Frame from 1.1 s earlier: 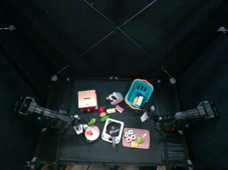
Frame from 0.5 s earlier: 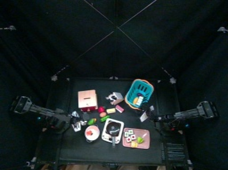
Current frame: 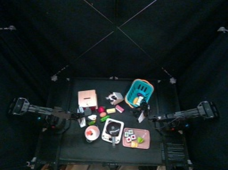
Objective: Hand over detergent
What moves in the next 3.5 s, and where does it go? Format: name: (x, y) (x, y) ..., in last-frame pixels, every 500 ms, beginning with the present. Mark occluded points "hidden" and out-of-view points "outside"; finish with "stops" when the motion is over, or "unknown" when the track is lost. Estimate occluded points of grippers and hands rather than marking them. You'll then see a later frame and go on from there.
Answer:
white detergent bottle: (92, 117) (101, 115) (110, 112) (115, 110) stops
robot's left gripper: (91, 118) (102, 110) (112, 110) stops
robot's right gripper: (134, 111) (130, 111) (126, 109) (122, 108) (122, 109) (119, 109) (117, 108) (117, 108)

